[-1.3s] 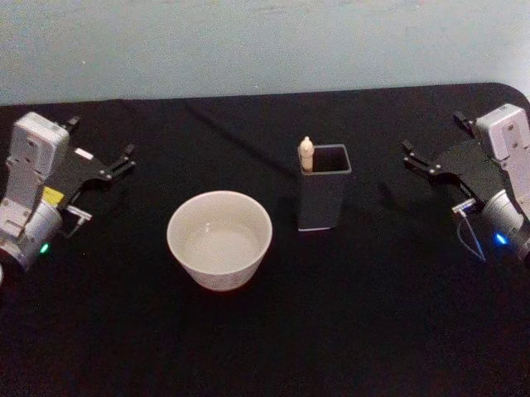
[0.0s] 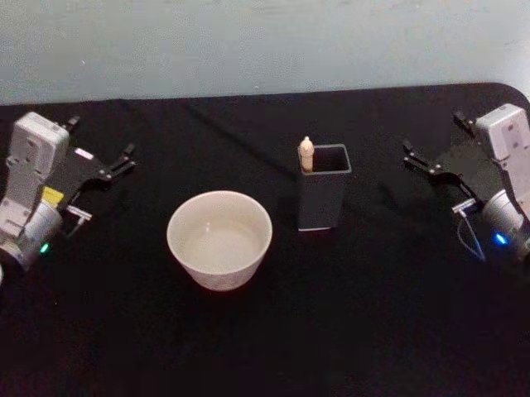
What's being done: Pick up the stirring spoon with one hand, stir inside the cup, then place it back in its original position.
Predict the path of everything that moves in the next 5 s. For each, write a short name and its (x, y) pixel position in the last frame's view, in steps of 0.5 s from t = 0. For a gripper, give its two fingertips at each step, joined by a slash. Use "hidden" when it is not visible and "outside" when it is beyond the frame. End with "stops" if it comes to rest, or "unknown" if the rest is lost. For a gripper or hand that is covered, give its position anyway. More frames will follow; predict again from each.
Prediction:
spoon with beige handle: (306, 174) (306, 174) (306, 174) (306, 174) (306, 174) (306, 174) (306, 174) (306, 174) (308, 169) (312, 161) (315, 154)
robot's right gripper: (408, 139)/(456, 112) (386, 143)/(432, 116) (352, 156)/(394, 125) (318, 181)/(355, 145) (295, 175)/(332, 138) (279, 163)/(316, 128) (278, 159)/(315, 124) (280, 155)/(311, 126) (290, 147)/(303, 134) (295, 144)/(301, 138) (304, 120)/(311, 114)

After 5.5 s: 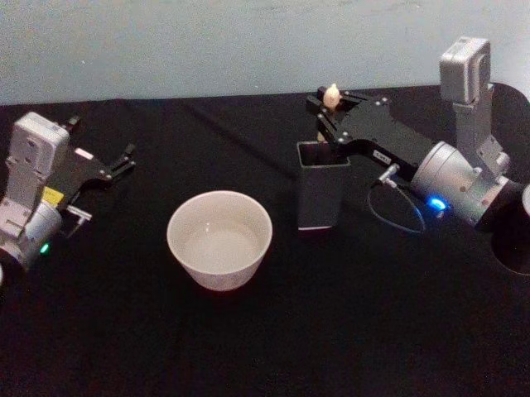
spoon with beige handle: (323, 131) (327, 113) (330, 98) (297, 120) (264, 141) (239, 167) (231, 189) (231, 203) (230, 214) (223, 222) (216, 215)
robot's right gripper: (313, 94)/(320, 88) (319, 78)/(327, 71) (321, 60)/(329, 53) (285, 58)/(293, 50) (245, 105)/(253, 97) (219, 136)/(226, 128) (215, 158)/(221, 150) (217, 172)/(223, 164) (217, 181)/(223, 172) (205, 192)/(211, 183) (195, 183)/(201, 175)

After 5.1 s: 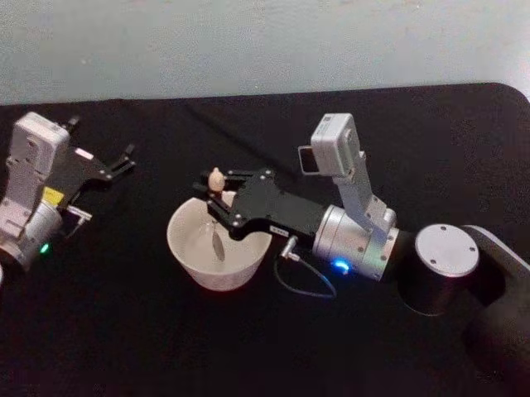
spoon with beige handle: (215, 213) (230, 203) (229, 212) (219, 218) (208, 209) (222, 197) (239, 201) (226, 219) (209, 220) (213, 203) (232, 196)
robot's right gripper: (198, 180)/(204, 171) (213, 174)/(219, 166) (219, 184)/(225, 176) (202, 189)/(208, 181) (190, 180)/(196, 172) (203, 168)/(210, 160) (223, 171)/(229, 163) (208, 190)/(215, 181) (189, 188)/(196, 179) (194, 170)/(200, 162) (218, 162)/(224, 155)

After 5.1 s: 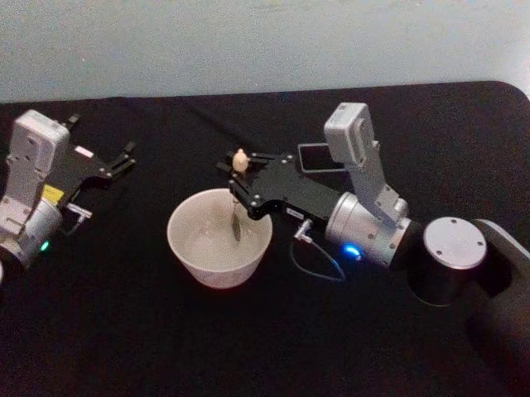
spoon with beige handle: (236, 194) (235, 203) (214, 218) (208, 204) (213, 201) (219, 197) (222, 183) (223, 161) (224, 139) (260, 107) (301, 97)
robot's right gripper: (222, 162)/(229, 155) (221, 173)/(227, 165) (197, 189)/(203, 181) (189, 175)/(196, 167) (205, 166)/(211, 159) (206, 166)/(212, 159) (205, 160)/(211, 153) (205, 130)/(212, 122) (210, 101)/(218, 93) (250, 65)/(258, 57) (294, 54)/(303, 47)

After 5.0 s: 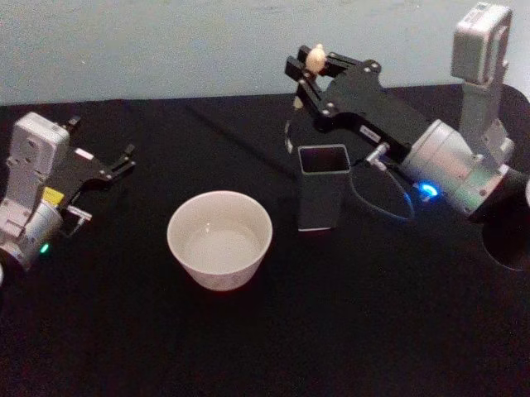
spoon with beige handle: (301, 97) (315, 105) (329, 114) (334, 124) (328, 135) (324, 145) (323, 154) (322, 158) (310, 165) stops
robot's right gripper: (294, 54)/(303, 47) (322, 70)/(330, 63) (336, 76)/(344, 70) (329, 89)/(338, 84) (321, 102)/(329, 97) (317, 113)/(326, 108) (316, 123)/(324, 118) (316, 125)/(324, 120) (306, 128)/(330, 113) (297, 134)/(340, 108) (317, 107)/(367, 83)

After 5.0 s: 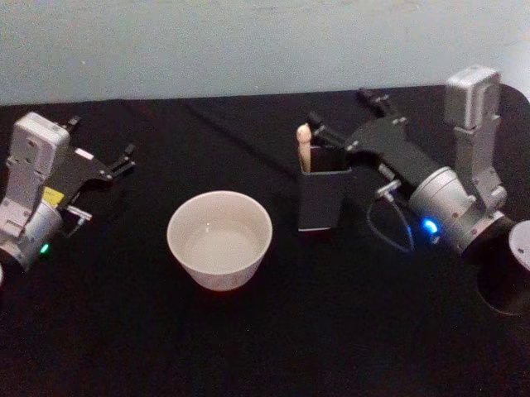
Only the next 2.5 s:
robot's right gripper: (317, 107)/(367, 83) (371, 114)/(424, 97) (364, 151)/(413, 134) stops

